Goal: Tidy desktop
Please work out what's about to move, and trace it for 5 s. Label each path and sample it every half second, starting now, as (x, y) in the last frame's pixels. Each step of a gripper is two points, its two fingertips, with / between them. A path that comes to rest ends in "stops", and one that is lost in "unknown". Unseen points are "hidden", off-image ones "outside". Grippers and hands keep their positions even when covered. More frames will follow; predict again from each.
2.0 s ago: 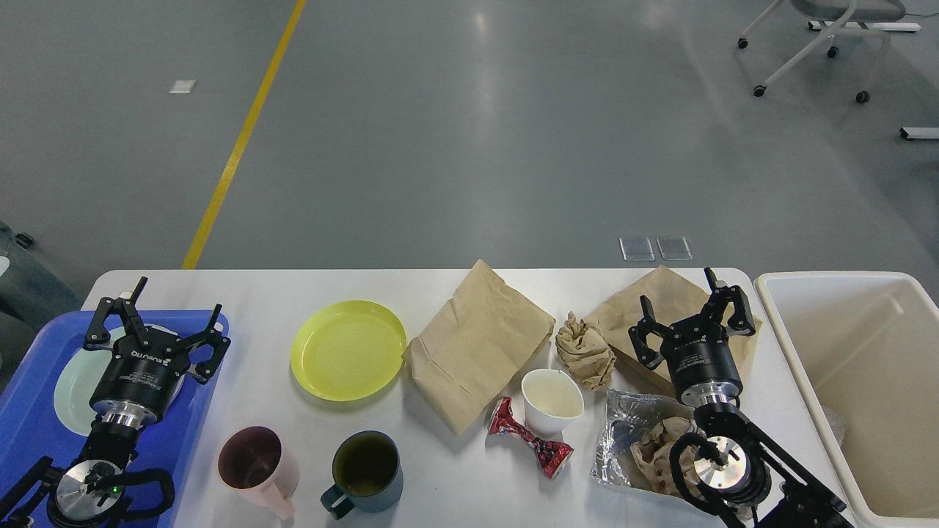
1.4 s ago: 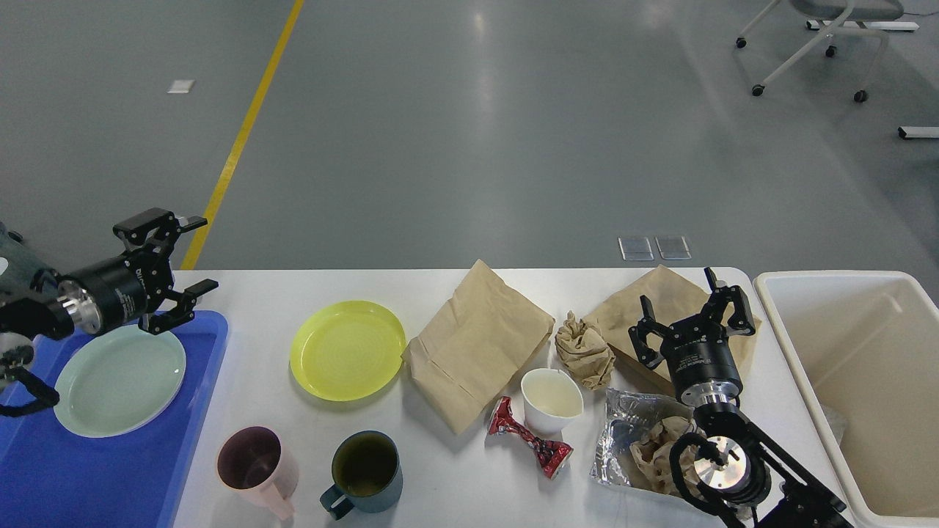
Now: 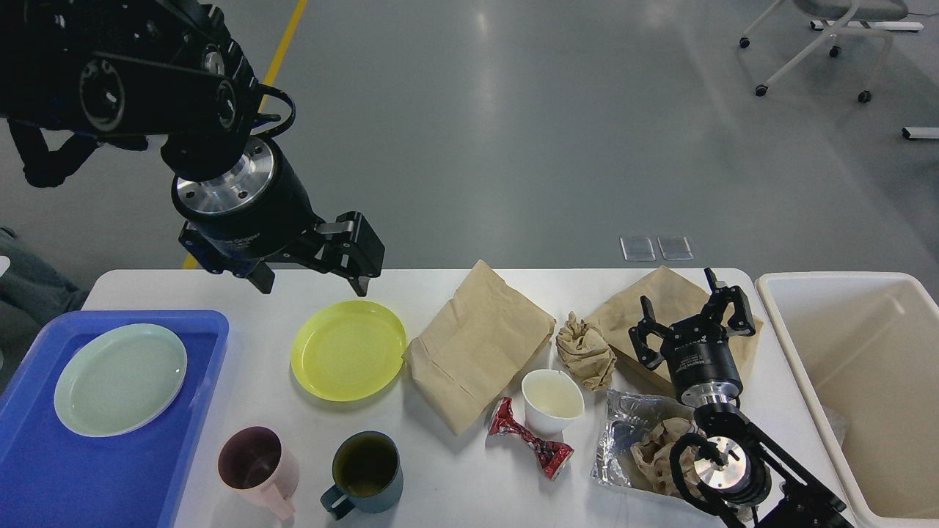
pink mug: (258, 469) (258, 469) (258, 469) (258, 469) (258, 469) (257, 469) (256, 469) (252, 464) (241, 421) (221, 370) (166, 327)
robot's left gripper: (357, 282)/(271, 280) (321, 294)/(230, 295) (310, 358)/(222, 358) (308, 405)/(235, 415) (294, 409)/(223, 417) (259, 458)/(194, 472) (230, 476)/(206, 482) (222, 481)/(222, 481) (199, 438)/(199, 438) (193, 385)/(193, 385) (160, 321)/(160, 322)

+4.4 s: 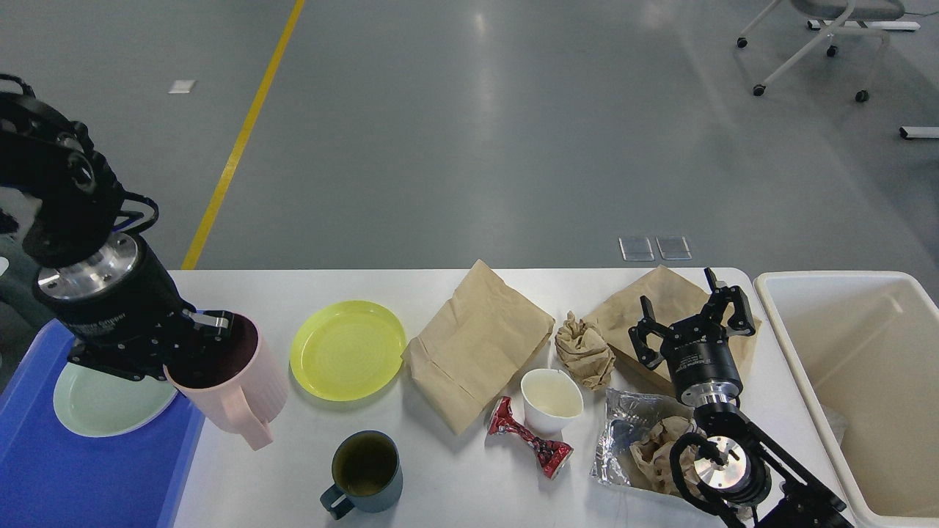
pink mug: (229, 375) (173, 332) (81, 361) (14, 454) (6, 485) (8, 501) (12, 502) stops
robot's left gripper: (196, 393)/(196, 393) (175, 320)/(175, 320) (41, 382)/(38, 383) outside outside outside outside outside outside (147, 273)/(53, 294) (306, 258)/(209, 268)

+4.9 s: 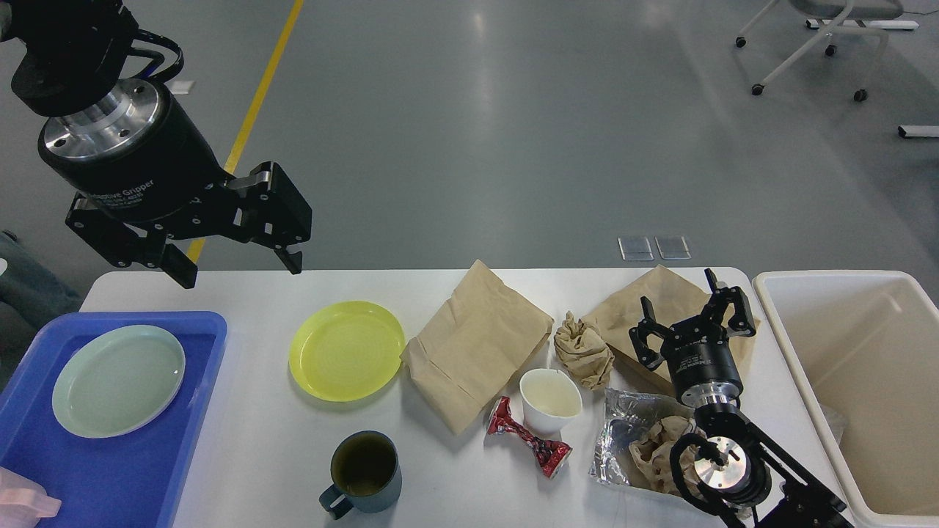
dark teal mug: (365, 472) (365, 472) (365, 472) (365, 472) (365, 472) (364, 473) (341, 449) (305, 407) (270, 358) (207, 345) (138, 391)
robot's left gripper: (293, 259)/(198, 271) (340, 291)/(245, 298) (343, 384)/(267, 370) (350, 440)/(290, 420) (363, 473)/(308, 453) (348, 467)/(332, 463) (330, 468)/(330, 468) (288, 419)/(288, 419) (244, 350)/(244, 350) (197, 326)/(197, 326) (76, 393)/(76, 393)

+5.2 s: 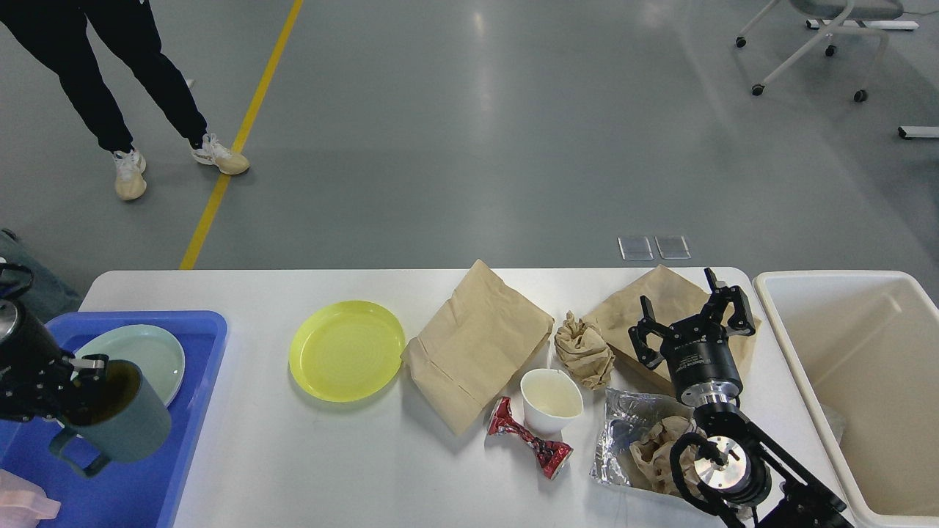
dark teal mug: (114, 415) (84, 462) (94, 471) (96, 479) stops
robot's left gripper: (79, 419)/(79, 419) (45, 473)/(45, 473) (60, 483)/(60, 483) (62, 496)/(58, 497) (97, 460)/(25, 490) (85, 461)/(8, 491) (109, 335)/(21, 350) (235, 244)/(140, 256) (253, 232)/(150, 251) (272, 249)/(186, 267) (307, 296)/(253, 331)

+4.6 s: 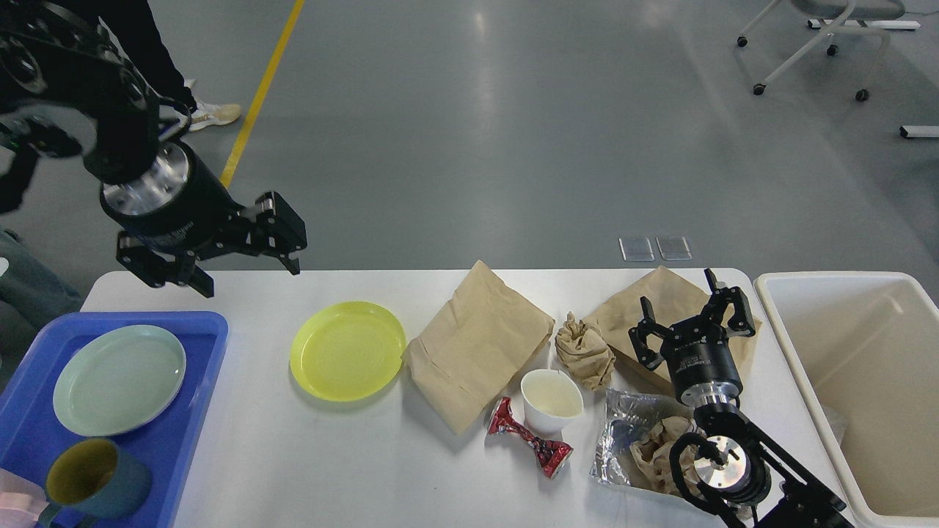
yellow plate: (349, 351) (349, 351) (349, 351) (349, 351) (349, 351) (349, 351) (350, 350) (354, 348) (363, 357) (336, 315) (335, 253)
robot's left gripper: (288, 265)/(211, 284) (298, 312)/(248, 349) (327, 352)/(278, 390) (345, 346)/(304, 387) (311, 358)/(274, 399) (316, 366)/(296, 392) (313, 379)/(303, 391) (322, 395)/(322, 395) (319, 401)/(319, 401) (272, 363)/(272, 363) (260, 276)/(260, 276)

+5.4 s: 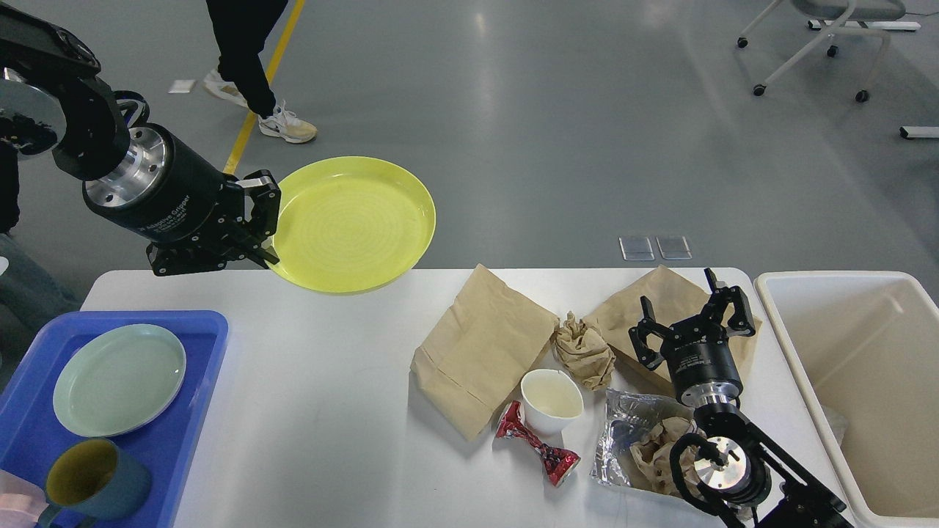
yellow plate: (351, 224) (183, 257) (89, 352) (85, 367) (95, 370) (110, 374) (119, 377) (117, 379) (123, 374) (119, 377) (116, 380)
robot's left gripper: (263, 258)/(263, 258) (107, 292)/(107, 292) (12, 393)/(12, 393) (17, 412)/(17, 412) (31, 411)/(31, 411) (57, 398)/(26, 426) (69, 375)/(17, 424) (51, 297)/outside (111, 204)/(110, 268) (163, 178)/(210, 227) (158, 204)/(220, 232)

